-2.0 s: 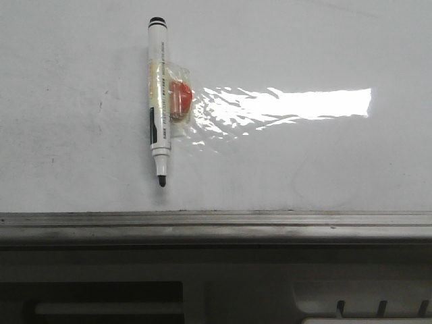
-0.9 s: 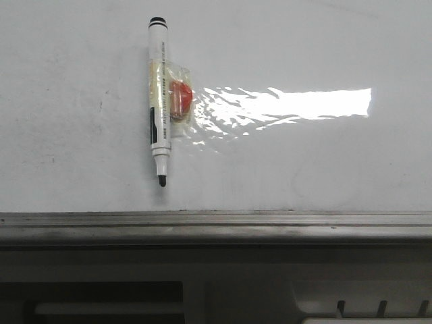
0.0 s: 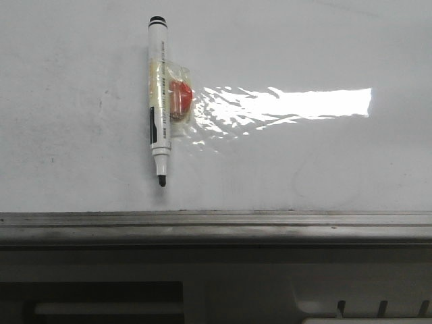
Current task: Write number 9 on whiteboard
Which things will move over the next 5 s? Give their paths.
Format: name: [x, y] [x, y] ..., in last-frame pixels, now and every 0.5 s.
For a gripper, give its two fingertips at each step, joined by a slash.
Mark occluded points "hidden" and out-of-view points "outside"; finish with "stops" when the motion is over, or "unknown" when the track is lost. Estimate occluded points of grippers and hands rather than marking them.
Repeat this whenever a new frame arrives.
white marker with taped red magnet: [163, 100] [163, 100] [167, 107] [171, 113] [130, 119] [77, 125] [90, 141] [94, 146] [94, 146] [121, 165] [373, 51]
left gripper: outside [33, 103]/[0, 118] [103, 133]/[70, 145] [172, 163]/[140, 172] [134, 204]/[116, 192] [67, 248]/[67, 211] [80, 264]/[80, 225] [86, 267]/[85, 228] [86, 267]/[85, 228] [90, 238]/[78, 206] outside
right gripper: outside outside outside outside outside outside [159, 0]/[211, 27] [17, 61]/[152, 88] [42, 33]/[141, 58] [78, 66]/[128, 73] [325, 3]/[354, 0]

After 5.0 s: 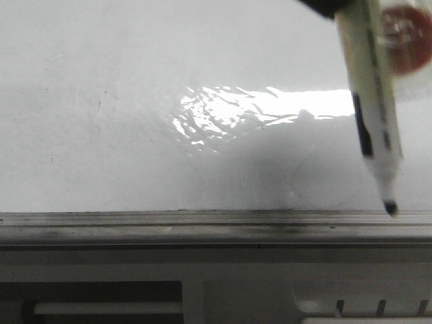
white marker with taped red magnet: [373, 51] hidden [324, 0] [313, 0] [296, 18] [303, 8] [308, 0] [315, 27] [335, 65] [319, 5] [269, 18]
right gripper: [325, 3]/[354, 0] outside outside outside outside outside outside outside [286, 67]/[316, 65] outside outside

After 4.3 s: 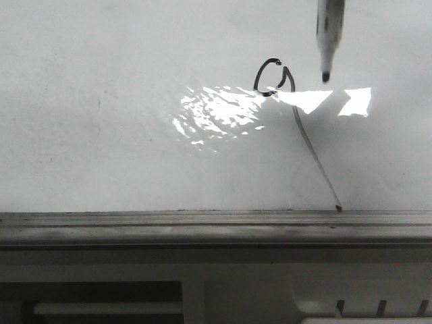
white marker with taped red magnet: [339, 0] [289, 13] [239, 26] [189, 39] [178, 101] [156, 171] [216, 142] [184, 120] [160, 95] [163, 74] [173, 77]
left gripper: outside outside outside [234, 100]/[203, 95] [223, 170]/[196, 162] [201, 240]/[180, 228] [255, 184]/[217, 192] [213, 158]/[179, 162] [181, 128]/[150, 129] [185, 106]/[154, 109] [192, 97]/[159, 103]

